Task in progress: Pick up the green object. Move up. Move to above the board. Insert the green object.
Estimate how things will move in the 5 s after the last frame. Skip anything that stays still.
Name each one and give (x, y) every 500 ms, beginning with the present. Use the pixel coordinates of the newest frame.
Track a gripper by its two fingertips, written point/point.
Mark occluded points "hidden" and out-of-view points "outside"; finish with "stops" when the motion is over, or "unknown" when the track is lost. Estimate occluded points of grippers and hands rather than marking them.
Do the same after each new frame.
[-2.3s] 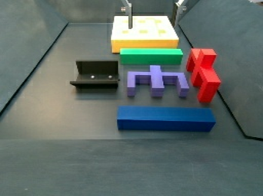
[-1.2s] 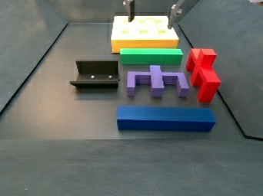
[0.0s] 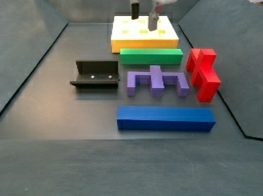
gripper: (135, 18)/(151, 29) (141, 31)/(147, 44) (146, 37)/(144, 50) (148, 42)/(148, 55) (151, 45)/(152, 59) (152, 49)/(154, 62) (152, 53)/(155, 66) (153, 57)/(154, 63) (152, 58)/(154, 64) (153, 59)/(154, 65) (151, 57)/(152, 63)

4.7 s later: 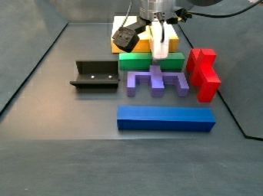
green rectangular bar: (152, 61) (153, 50) (156, 11) hidden hidden hidden hidden hidden hidden (161, 0) (158, 2)
gripper: (152, 59)/(154, 65) (153, 49)/(155, 54) (157, 10)/(160, 14) outside outside outside outside outside outside outside outside

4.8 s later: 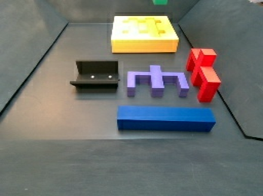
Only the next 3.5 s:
green rectangular bar: (160, 1) (155, 5) (154, 13) (154, 17) (153, 22) (153, 23) stops
gripper: outside (146, 1)/(156, 1) (145, 10)/(155, 10) (147, 16)/(156, 16) (146, 21)/(155, 20) (147, 21)/(156, 21) (147, 23)/(156, 23) (147, 23)/(156, 23)

